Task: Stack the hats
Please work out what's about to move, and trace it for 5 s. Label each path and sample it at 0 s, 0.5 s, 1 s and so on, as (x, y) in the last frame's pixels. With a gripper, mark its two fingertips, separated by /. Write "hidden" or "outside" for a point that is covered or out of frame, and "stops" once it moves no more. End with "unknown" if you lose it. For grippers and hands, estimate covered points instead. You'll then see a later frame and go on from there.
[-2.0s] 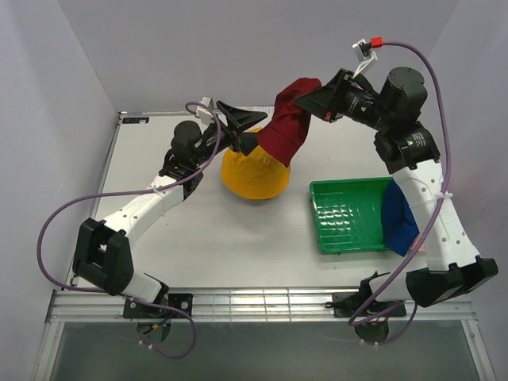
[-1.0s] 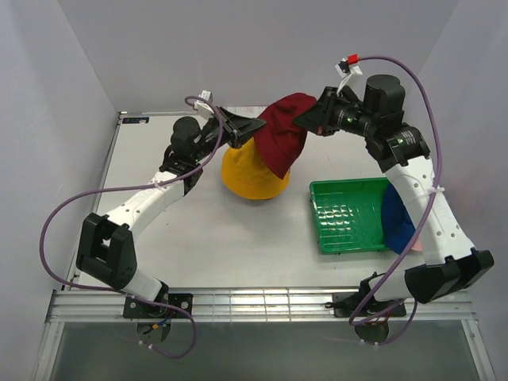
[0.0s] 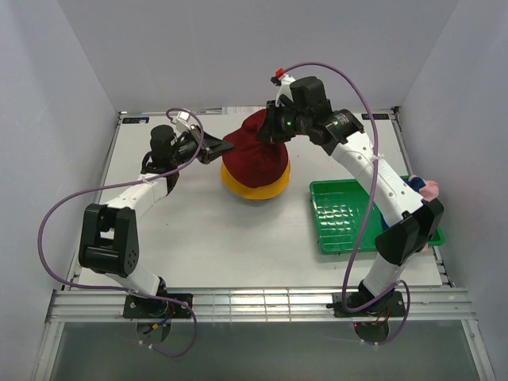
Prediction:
dark red hat: (256, 152) (255, 154) (255, 155) (256, 155) (256, 155) (256, 155) (255, 156) (255, 159) (254, 161) stops
robot's left gripper: (233, 145)/(233, 145) (226, 150)/(226, 150) (223, 152)/(225, 150) (222, 154)/(225, 150) (219, 155)/(222, 151) (219, 154)/(220, 152) (220, 154)/(220, 154) (220, 160)/(220, 160) stops
robot's right gripper: (258, 136)/(258, 136) (255, 137)/(258, 136) (273, 143)/(286, 143) (291, 155)/(300, 160) (289, 154)/(298, 161) (288, 158)/(295, 165) (288, 161)/(289, 163) (289, 165)/(289, 165) (288, 165)/(288, 165) (287, 168)/(287, 168) (288, 170)/(288, 170)

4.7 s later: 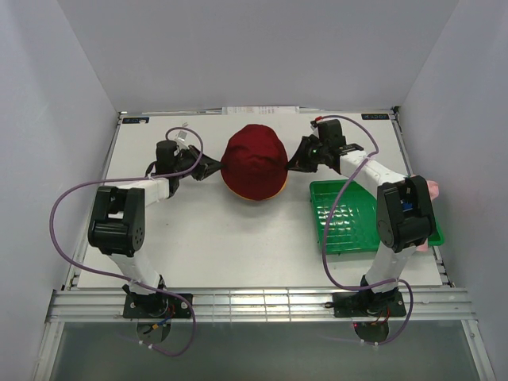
robot's left gripper: (222, 165)/(222, 165) (219, 164)/(221, 161) (215, 165)/(222, 157) (211, 166)/(217, 156) (223, 185)/(229, 175) (228, 187)/(233, 178) (231, 176)/(233, 173) (228, 167)/(228, 167) (217, 161)/(222, 153) (216, 177)/(223, 167) (219, 184)/(225, 173)
robot's right gripper: (287, 168)/(287, 168) (288, 174)/(288, 174) (282, 187)/(283, 188) (277, 185)/(281, 187) (298, 143)/(304, 146) (285, 138)/(292, 143) (279, 142)/(283, 144) (288, 156)/(288, 156) (288, 164)/(290, 165) (285, 151)/(292, 156) (283, 151)/(290, 156)

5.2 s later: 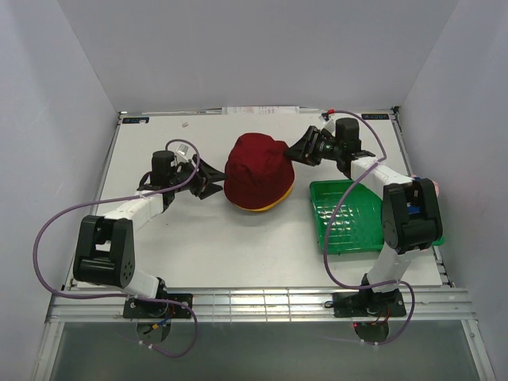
robot's left gripper: (222, 186)/(228, 176) (222, 189)/(228, 178) (222, 195)/(227, 183) (224, 189)/(226, 183) (227, 186)/(227, 186) (227, 186)/(227, 186) (227, 189)/(227, 189) (224, 176)/(225, 175) (221, 180)/(227, 172) (212, 166)/(222, 158) (213, 163)/(223, 156)
robot's right gripper: (284, 153)/(288, 157) (286, 159)/(286, 159) (289, 162)/(289, 162) (290, 163)/(290, 163) (291, 165)/(291, 165) (293, 168)/(293, 168) (297, 179)/(297, 179) (299, 169)/(299, 169) (305, 162)/(306, 162) (335, 163)/(351, 167) (382, 185)/(406, 193)

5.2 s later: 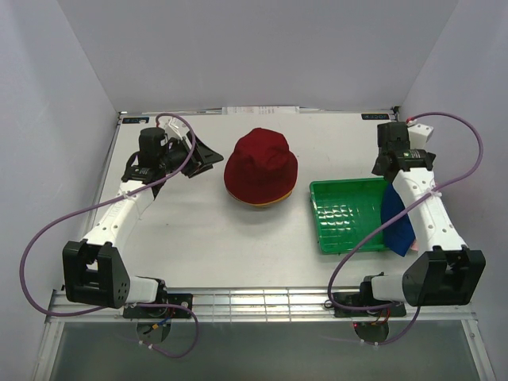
blue hat: (402, 216) (402, 216) (391, 206) (372, 190) (353, 153) (337, 128) (321, 126) (314, 126) (314, 130) (307, 132) (290, 132)
robot's left gripper: (213, 165)/(223, 157) (215, 167)/(225, 159) (215, 168)/(225, 160) (216, 168)/(226, 160) (230, 161)/(239, 152) (261, 147)/(267, 137) (296, 150)/(301, 140) (298, 140)/(300, 130) (295, 139)/(296, 134) (290, 133)/(290, 133) (266, 124)/(266, 124)
robot's right gripper: (391, 174)/(416, 184) (404, 179)/(428, 190) (403, 183)/(417, 191) (391, 178)/(391, 178) (361, 120)/(361, 120) (347, 89)/(347, 89) (324, 87)/(324, 87) (319, 87)/(319, 87) (320, 89)/(320, 89) (319, 96)/(319, 96) (304, 110)/(304, 110)

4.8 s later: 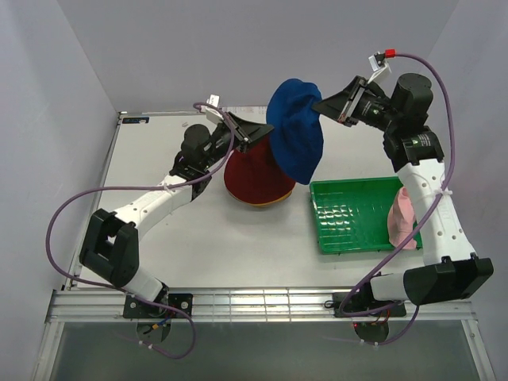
blue hat: (295, 129) (278, 136) (269, 132) (269, 126) (281, 133) (281, 137) (268, 138) (260, 144) (256, 151) stops
robot's left gripper: (273, 126)/(273, 126) (254, 131)/(254, 131) (236, 137)/(236, 137) (242, 134)/(242, 134) (254, 131)/(254, 131) (256, 131)/(256, 131) (238, 136)/(238, 136) (227, 148)/(227, 148) (220, 157)/(220, 157) (220, 167)/(220, 167) (221, 168)/(221, 168)
robot's right gripper: (312, 105)/(312, 105) (287, 118)/(287, 118) (281, 115)/(281, 115) (294, 91)/(294, 91) (305, 99)/(305, 99) (305, 112)/(305, 112) (293, 114)/(293, 114) (274, 120)/(274, 120) (263, 126)/(263, 126) (264, 134)/(264, 134) (267, 128)/(278, 129)

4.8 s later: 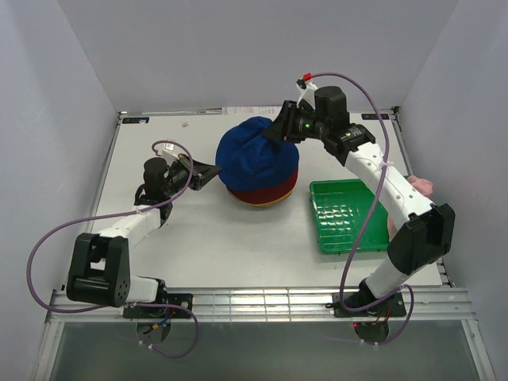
blue hat: (256, 155) (258, 153) (258, 153) (258, 153) (260, 152) (261, 155) (261, 159) (262, 163) stops
robot's left gripper: (220, 168)/(220, 168) (222, 164)/(222, 164) (222, 165)/(222, 165) (223, 163)/(223, 163) (224, 161)/(224, 161) (224, 162)/(224, 162) (225, 171)/(225, 171) (226, 175)/(226, 175) stops
robot's right gripper: (264, 133)/(271, 133) (294, 129)/(305, 133) (294, 151)/(299, 158) (293, 148)/(294, 152) (297, 153)/(297, 153) (300, 159)/(300, 159) (299, 166)/(299, 166) (298, 168)/(298, 168) (295, 171)/(295, 171) stops

